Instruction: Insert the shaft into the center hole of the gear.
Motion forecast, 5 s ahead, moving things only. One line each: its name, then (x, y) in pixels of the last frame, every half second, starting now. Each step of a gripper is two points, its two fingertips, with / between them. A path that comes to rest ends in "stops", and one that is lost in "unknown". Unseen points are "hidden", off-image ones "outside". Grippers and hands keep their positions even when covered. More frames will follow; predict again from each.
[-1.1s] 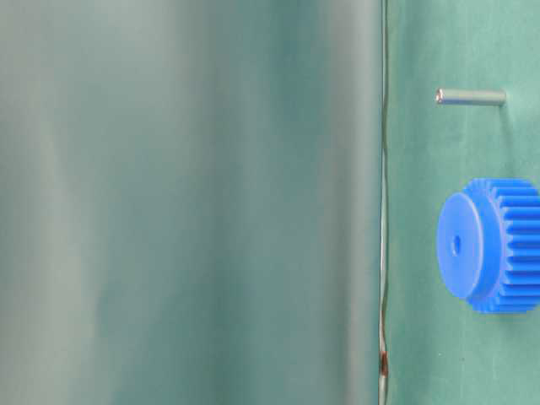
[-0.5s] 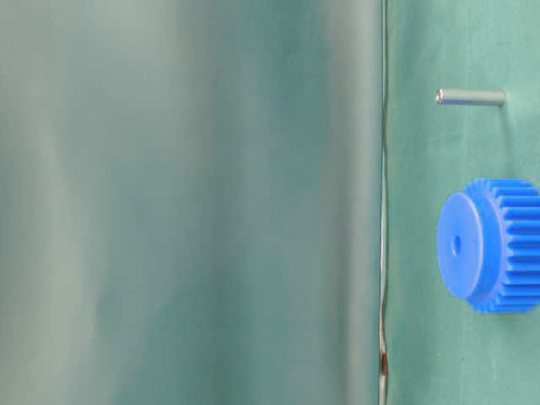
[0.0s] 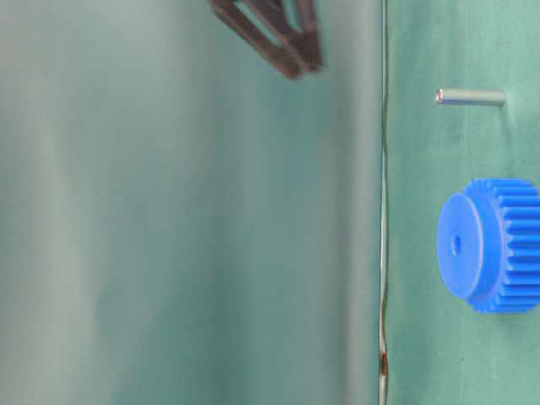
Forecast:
metal shaft: (471, 97) (471, 97) (471, 97) (468, 98) (440, 99) (387, 116) (373, 190) (389, 239) (417, 238) (424, 248) (431, 261)
black robot gripper: (317, 69)/(295, 78) (422, 96)/(393, 94) (459, 108)/(431, 105) (451, 103)/(442, 102) (422, 104)/(414, 103) (367, 121)/(361, 120) (354, 195)/(347, 193) (369, 245)/(362, 243) (398, 246)/(391, 243) (405, 256)/(397, 253) (411, 271)/(404, 267)

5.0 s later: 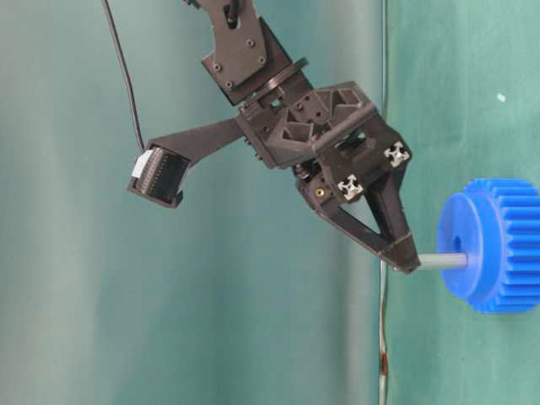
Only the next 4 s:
metal shaft: (431, 262) (409, 259) (427, 256) (425, 243) (458, 245) (469, 245) (477, 244) stops
black robot gripper: (412, 271)/(404, 267) (390, 267)/(383, 265) (410, 267)/(402, 263) (409, 249)/(402, 246) (444, 250)/(436, 247) (454, 251)/(446, 247) (466, 263)/(441, 248) (326, 228)/(315, 219) (266, 171)/(262, 170)

